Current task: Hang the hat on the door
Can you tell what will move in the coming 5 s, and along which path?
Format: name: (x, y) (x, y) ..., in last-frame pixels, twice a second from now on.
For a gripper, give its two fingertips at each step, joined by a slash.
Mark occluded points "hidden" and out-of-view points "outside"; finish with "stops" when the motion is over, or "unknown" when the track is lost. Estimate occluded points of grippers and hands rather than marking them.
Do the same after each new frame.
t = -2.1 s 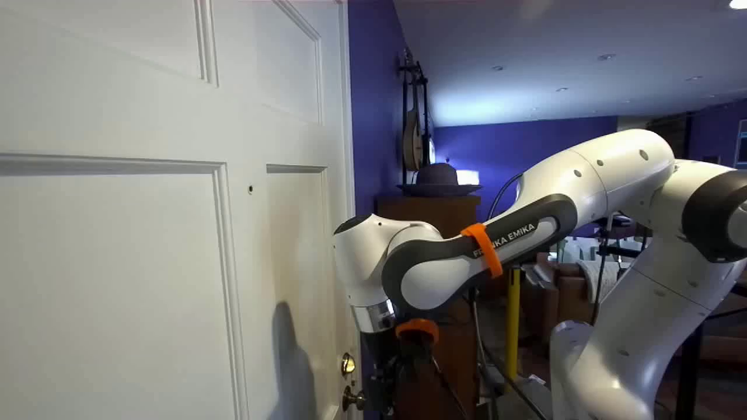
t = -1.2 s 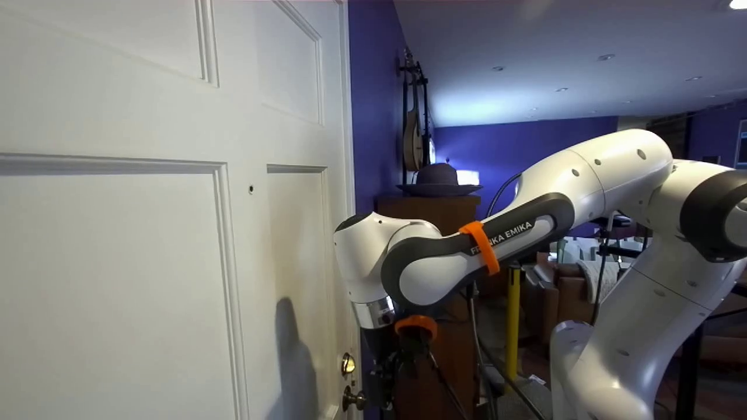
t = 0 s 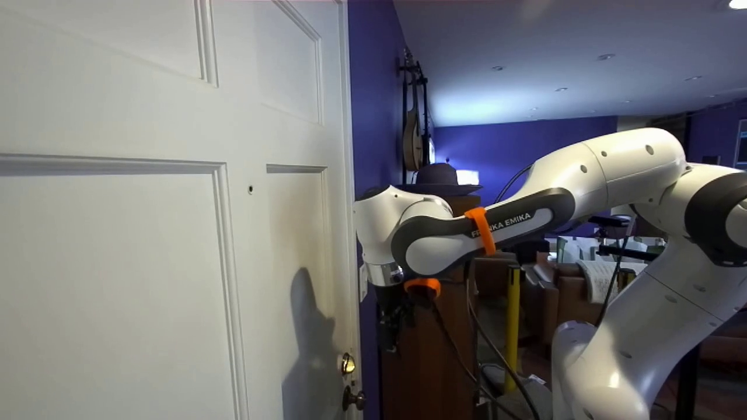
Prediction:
gripper: (410, 326)/(396, 354) (436, 254)/(417, 272) (440, 248)/(419, 264) (437, 220)/(415, 233) (437, 194)/(415, 202) (438, 187)/(416, 194) (443, 180)/(420, 185) (449, 173)/(427, 174) (452, 165)/(431, 165) (457, 167)/(435, 166) (460, 165)/(439, 163)

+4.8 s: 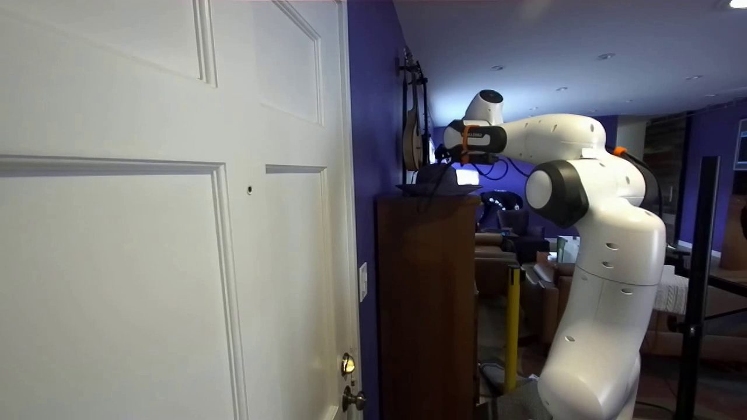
dark brimmed hat: (438, 182) (438, 182) (437, 182) (435, 182) (431, 180) (422, 174) (408, 173) (398, 184) (392, 195) (392, 196) (389, 202)
gripper: (461, 165)/(440, 164) (458, 167)/(438, 166) (454, 169)/(434, 168) (445, 172)/(435, 171) (436, 171)/(435, 171) (429, 161)/(428, 161) (413, 161)/(412, 161) (399, 174)/(398, 174) (396, 179)/(395, 179) (393, 179)/(392, 178) (387, 183)/(386, 182)

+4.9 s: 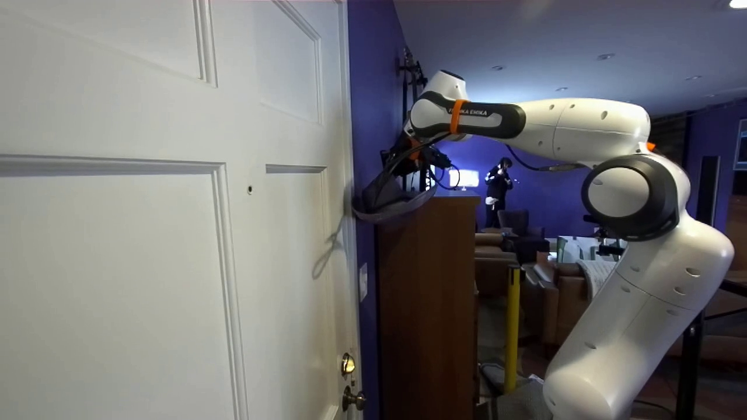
dark brimmed hat: (390, 201) (385, 210) (381, 219) (374, 231) (361, 256) (348, 280) (339, 303) (332, 325) (324, 348) (323, 358) (322, 370)
gripper: (388, 183)/(387, 182) (380, 191)/(378, 191) (372, 204)/(371, 204) (368, 210)/(367, 209) (349, 232)/(348, 231) (336, 255)/(334, 254) (333, 260)/(332, 259) (316, 284)/(314, 283) (307, 314)/(305, 313) (303, 323)/(301, 322) (304, 331)/(302, 330)

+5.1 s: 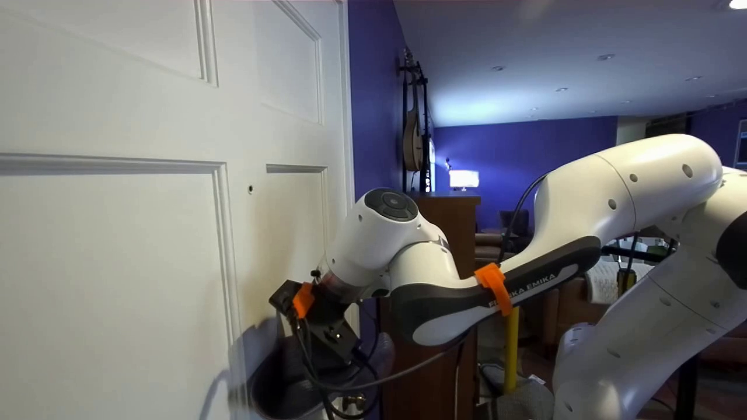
dark brimmed hat: (322, 372) (315, 391) (312, 399) (311, 402) (311, 405) (311, 407) (310, 408) (310, 409) (309, 409) (305, 411) (301, 415)
gripper: (303, 333)/(301, 332) (295, 355)/(293, 354) (292, 364)/(291, 363) (294, 368)/(293, 366) (295, 372)/(294, 370) (296, 376)/(295, 374) (289, 380)/(288, 378) (281, 404)/(279, 402) outside/(272, 417) outside outside

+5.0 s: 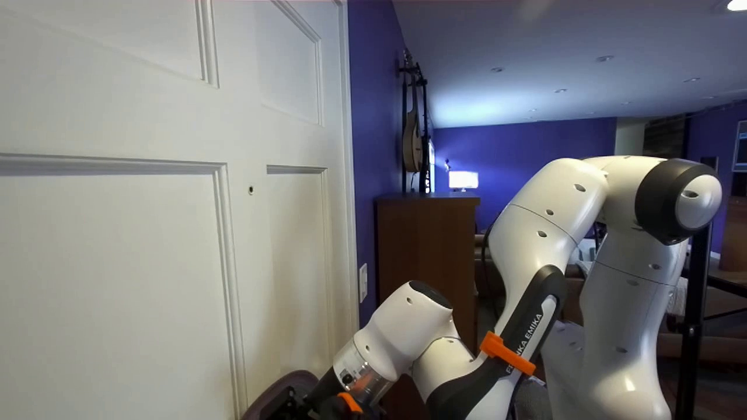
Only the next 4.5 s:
gripper: outside outside outside outside outside (374, 399)/(329, 403) (377, 372)/(336, 381) (376, 368)/(339, 382) (386, 346)/(361, 368) (401, 315)/(384, 340)

